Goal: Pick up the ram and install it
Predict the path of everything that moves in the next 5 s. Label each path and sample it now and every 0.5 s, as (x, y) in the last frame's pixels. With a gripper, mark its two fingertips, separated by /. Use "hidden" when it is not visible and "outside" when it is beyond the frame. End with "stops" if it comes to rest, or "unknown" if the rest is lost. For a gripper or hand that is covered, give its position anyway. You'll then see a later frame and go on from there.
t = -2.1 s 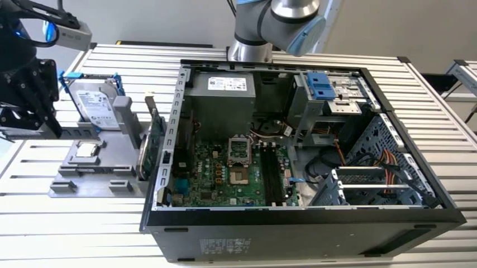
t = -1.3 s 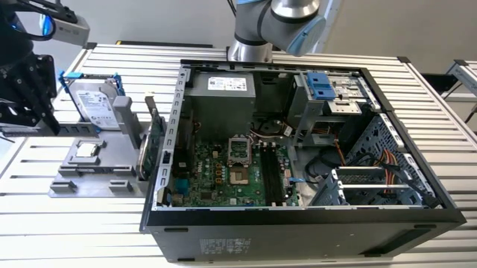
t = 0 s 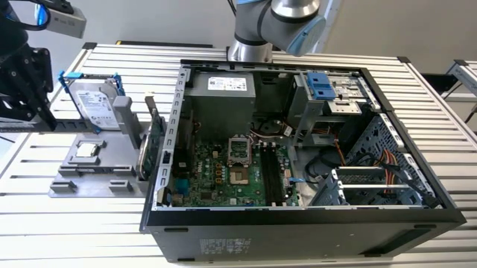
blue RAM stick: (42, 125) (40, 124) (39, 122) (37, 119) (35, 118) (35, 117) (34, 117) (34, 117) (36, 117) (38, 117) (41, 117)
gripper: (48, 127)/(48, 127) (47, 125)/(47, 125) (46, 123)/(46, 123) (43, 121)/(43, 121) (43, 120)/(43, 120) (42, 119)/(42, 119) (42, 118)/(42, 118) (42, 118)/(42, 118) (44, 118)/(44, 118) (46, 118)/(46, 118) (49, 119)/(49, 119)

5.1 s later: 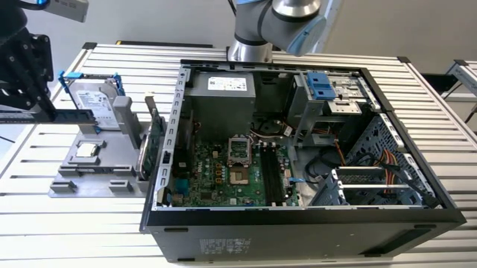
blue RAM stick: (42, 117) (47, 117) (53, 117) (59, 117) (67, 117) (75, 117) (85, 117) (93, 117) (102, 117) (110, 118) (118, 118)
gripper: (50, 119)/(50, 119) (55, 119)/(55, 119) (61, 119)/(61, 119) (68, 119)/(68, 119) (76, 119)/(76, 119) (85, 119)/(85, 119) (93, 119)/(93, 119) (102, 119)/(102, 119) (110, 119)/(110, 119) (118, 119)/(118, 119) (126, 119)/(126, 119)

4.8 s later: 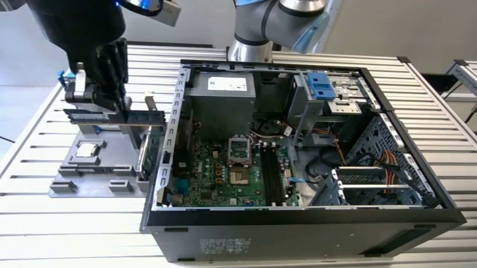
blue RAM stick: (115, 118) (124, 118) (130, 118) (136, 118) (143, 118) (149, 118) (155, 118) (163, 118) (170, 118) (175, 118) (181, 118)
gripper: (123, 119)/(123, 119) (131, 119)/(131, 119) (138, 120)/(138, 120) (145, 120)/(145, 120) (151, 120)/(151, 120) (157, 120)/(157, 120) (163, 120)/(163, 120) (169, 120)/(169, 120) (175, 120)/(175, 120) (181, 120)/(181, 120) (186, 120)/(186, 120)

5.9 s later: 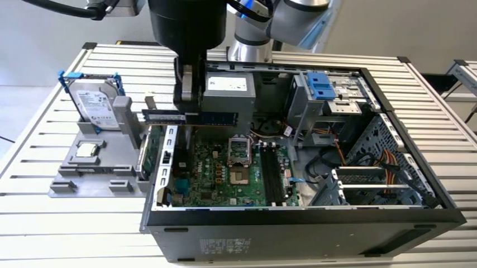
blue RAM stick: (191, 118) (197, 118) (202, 118) (205, 118) (209, 118) (213, 118) (217, 118) (222, 118) (226, 118) (230, 118) (234, 118)
gripper: (197, 120)/(197, 120) (202, 120)/(202, 120) (206, 120)/(206, 120) (209, 120)/(209, 120) (215, 120)/(215, 120) (219, 120)/(219, 120) (224, 120)/(224, 120) (229, 121)/(229, 121) (232, 121)/(232, 121) (235, 121)/(235, 121) (239, 121)/(239, 121)

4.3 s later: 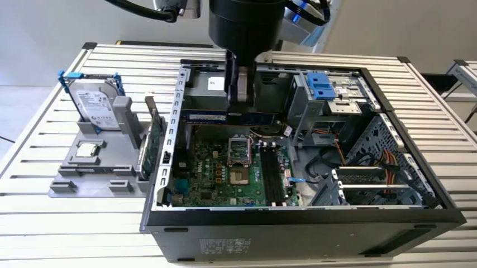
blue RAM stick: (229, 118) (233, 118) (238, 118) (246, 118) (253, 118) (261, 118) (269, 119) (277, 119) (284, 119) (291, 119) (299, 119)
gripper: (234, 121)/(234, 121) (237, 121)/(237, 121) (243, 121)/(243, 121) (250, 121)/(250, 121) (258, 121)/(258, 121) (265, 121)/(265, 121) (273, 121)/(273, 121) (280, 121)/(280, 121) (288, 121)/(288, 121) (295, 121)/(295, 121) (302, 121)/(302, 121)

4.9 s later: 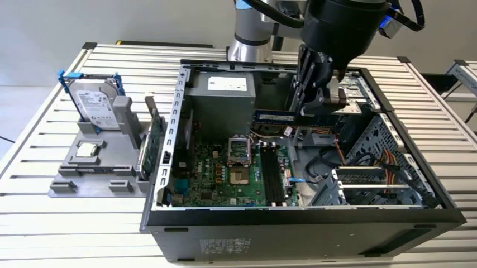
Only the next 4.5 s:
blue RAM stick: (297, 119) (305, 119) (312, 119) (318, 119) (322, 119) stops
gripper: (301, 121)/(301, 121) (308, 121)/(308, 121) (315, 122)/(315, 122) (321, 122)/(321, 122) (325, 122)/(325, 122) stops

